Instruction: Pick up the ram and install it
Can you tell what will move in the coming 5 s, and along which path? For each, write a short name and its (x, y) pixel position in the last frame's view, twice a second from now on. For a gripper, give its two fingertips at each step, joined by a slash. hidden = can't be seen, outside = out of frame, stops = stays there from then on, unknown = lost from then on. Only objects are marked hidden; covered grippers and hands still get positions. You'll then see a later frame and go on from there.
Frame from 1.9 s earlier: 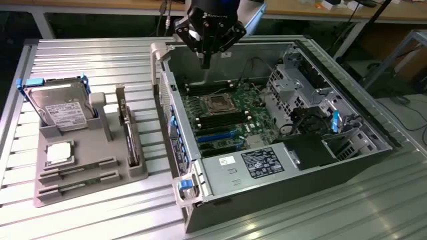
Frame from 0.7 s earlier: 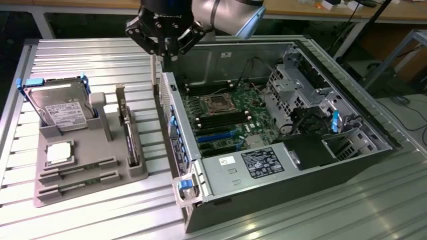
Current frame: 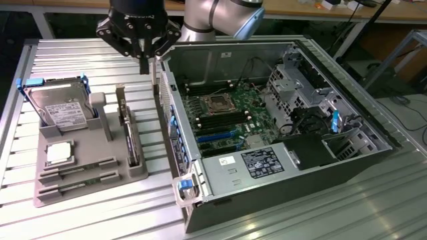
gripper: (144, 71)/(143, 71) (123, 73)/(123, 73) (106, 74)/(106, 74) (83, 77)/(83, 77) (71, 78)/(71, 78) (71, 78)/(71, 78) (71, 78)/(71, 78) (71, 78)/(71, 78) (71, 80)/(71, 80) (72, 85)/(72, 85) (74, 92)/(73, 92)

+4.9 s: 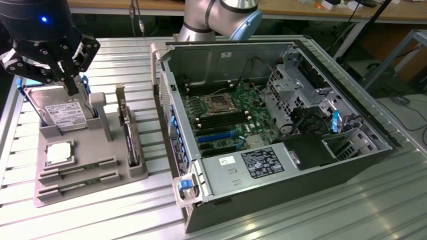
gripper: (73, 91)/(73, 91) (74, 96)/(74, 96) (75, 101)/(74, 101) (75, 110)/(75, 110) (75, 118)/(75, 118) (76, 130)/(75, 130) (76, 137)/(76, 137) (80, 143)/(75, 148) (82, 144)/(73, 155) (81, 147)/(75, 159) (81, 149)/(76, 161)

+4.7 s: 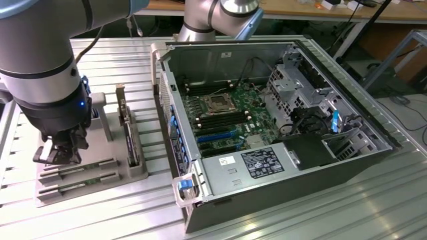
gripper: (81, 148)/(75, 160) (81, 150)/(76, 162) (80, 152)/(77, 164) (80, 155)/(79, 167) (79, 163)/(78, 176) (79, 170)/(79, 182) (80, 171)/(81, 184) (81, 172)/(83, 184) (84, 173)/(85, 185) stops

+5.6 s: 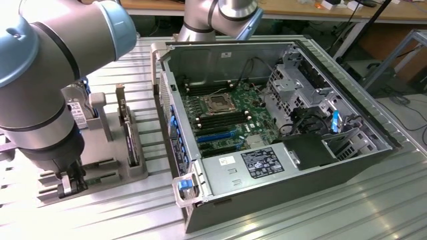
green RAM stick: (79, 185) (79, 185) (79, 185) (78, 184) (76, 181) (73, 177) (71, 174) (66, 169) (58, 159) (51, 153) (44, 141)
gripper: (80, 177)/(81, 188) (81, 178)/(82, 190) (81, 178)/(83, 189) (82, 181)/(82, 188) (82, 183)/(82, 185) (80, 181)/(81, 183) (75, 174)/(75, 176) (71, 169)/(71, 171) (65, 160)/(65, 163) (59, 151)/(58, 154) (52, 141)/(51, 144)

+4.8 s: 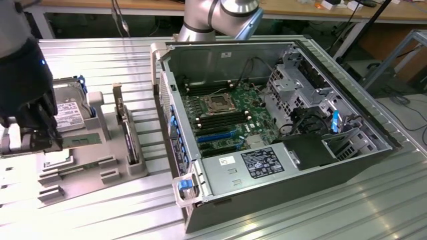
green RAM stick: (45, 147) (41, 133) (48, 124) (74, 121) (99, 117) (129, 114) (158, 110) (181, 107) (200, 105) (217, 103) (241, 100)
gripper: (54, 145)/(54, 148) (46, 132)/(45, 135) (46, 125)/(45, 128) (72, 122)/(72, 124) (101, 118)/(101, 120) (133, 114)/(133, 116) (160, 111)/(160, 113) (181, 108)/(181, 110) (204, 105)/(204, 107) (218, 103)/(219, 106) (242, 101)/(242, 103)

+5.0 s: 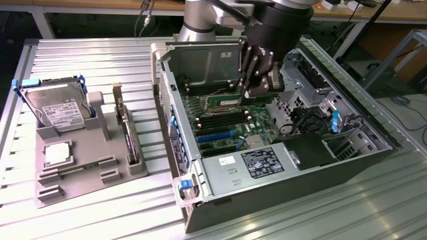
green RAM stick: (241, 100) (243, 97) (244, 92) (245, 86) (245, 80) (244, 75) (244, 69) (243, 67) stops
gripper: (242, 101)/(242, 103) (246, 98)/(247, 100) (246, 94)/(246, 96) (246, 88)/(246, 90) (246, 81)/(247, 83) (245, 73)/(246, 75) (243, 68)/(244, 70) stops

